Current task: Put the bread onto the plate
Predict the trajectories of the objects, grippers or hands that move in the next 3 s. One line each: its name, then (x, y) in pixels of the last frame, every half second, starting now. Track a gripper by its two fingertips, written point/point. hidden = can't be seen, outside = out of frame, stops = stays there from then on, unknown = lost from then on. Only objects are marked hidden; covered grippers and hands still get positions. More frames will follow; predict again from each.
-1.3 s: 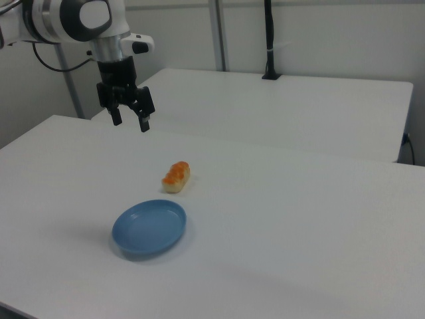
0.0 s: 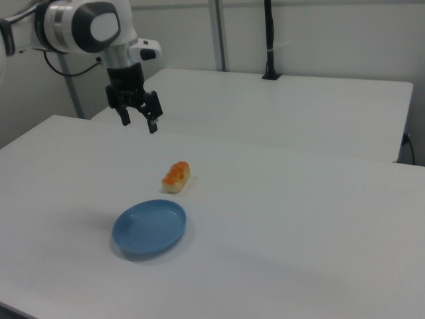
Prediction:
golden bread roll: (176, 177) (176, 177) (176, 177) (167, 185) (153, 200) (141, 214) (142, 226)
robot gripper: (127, 124)/(153, 132) (150, 145)/(174, 152) (160, 167)/(183, 174) (154, 185)/(176, 192) (141, 199)/(162, 207) (130, 207)/(152, 216) (128, 188)/(156, 195)

